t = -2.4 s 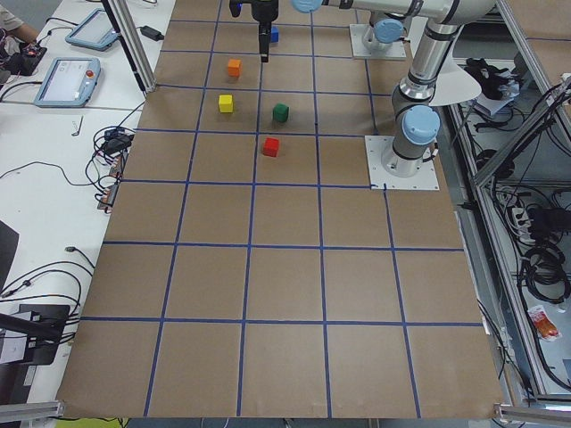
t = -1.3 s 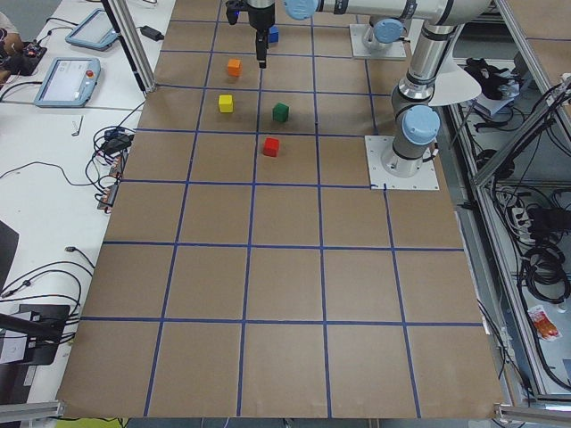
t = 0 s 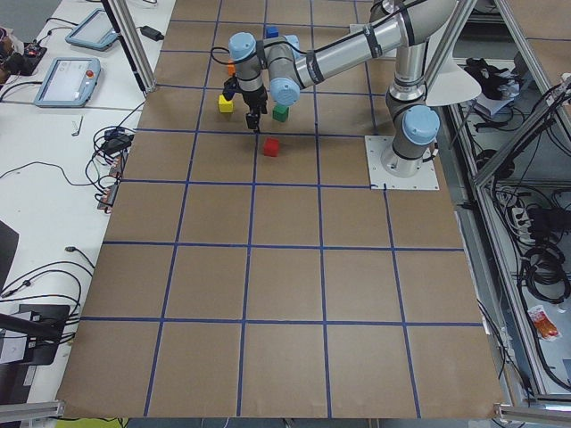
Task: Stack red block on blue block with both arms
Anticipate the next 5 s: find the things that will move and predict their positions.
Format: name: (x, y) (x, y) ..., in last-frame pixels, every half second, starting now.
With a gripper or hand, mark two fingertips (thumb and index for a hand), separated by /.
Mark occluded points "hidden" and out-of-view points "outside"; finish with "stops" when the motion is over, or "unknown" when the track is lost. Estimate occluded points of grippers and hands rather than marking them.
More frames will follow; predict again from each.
red block: (270, 147) (270, 147) (270, 147) (267, 132) (260, 101) (262, 85) (260, 83) stops
human hand: (14, 48)/(18, 50) (15, 48)/(18, 50) (15, 48)/(19, 50) (15, 48)/(19, 50) (15, 48)/(19, 50) (14, 49)/(18, 51) (21, 46)/(25, 49) (26, 45)/(30, 47) stops
robot's left gripper: (258, 132)/(265, 115) (269, 148)/(275, 130) (270, 154)/(276, 138) (267, 146)/(271, 136) (260, 106)/(263, 97) (265, 83)/(266, 75) (262, 90)/(263, 82) (259, 88)/(260, 77) (255, 84)/(258, 69) (255, 88)/(262, 72) (270, 70)/(277, 53)
robot's right gripper: outside outside outside outside outside outside outside outside outside (277, 15)/(276, 3) (263, 42)/(263, 29)

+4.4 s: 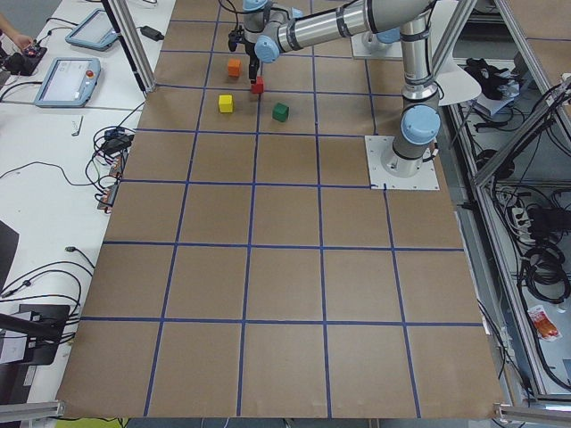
robot's left gripper: (255, 87)/(260, 72) (266, 76)/(273, 60) (267, 58)/(274, 41) (266, 50)/(273, 33) (270, 53)/(276, 36) (268, 54)/(274, 37) (264, 62)/(270, 44) (261, 64)/(266, 46) stops
robot's right gripper: (283, 7)/outside (267, 32)/(267, 20) (257, 66)/(257, 53) (256, 79)/(255, 66) (257, 86)/(256, 73) (259, 88)/(257, 77) (259, 81)/(258, 74) (258, 49)/(259, 41) (261, 28)/(261, 21) (267, 23)/(265, 17) (270, 23)/(268, 17)

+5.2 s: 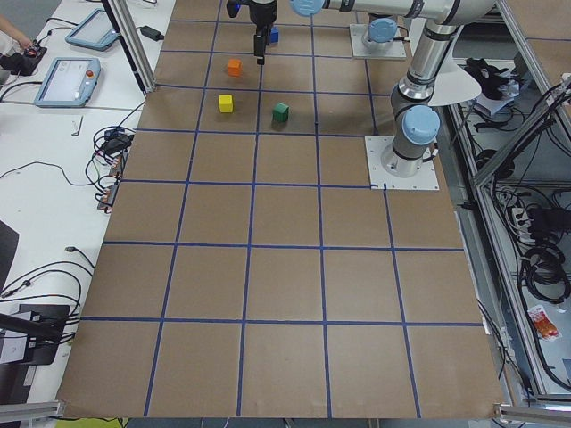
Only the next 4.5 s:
robot's right gripper: (271, 24)/(269, 17) (275, 27)/(272, 20) (275, 26)/(273, 20) (275, 26)/(273, 19) (275, 26)/(273, 19) (275, 25)/(272, 16) (276, 17)/(273, 7) outside stops

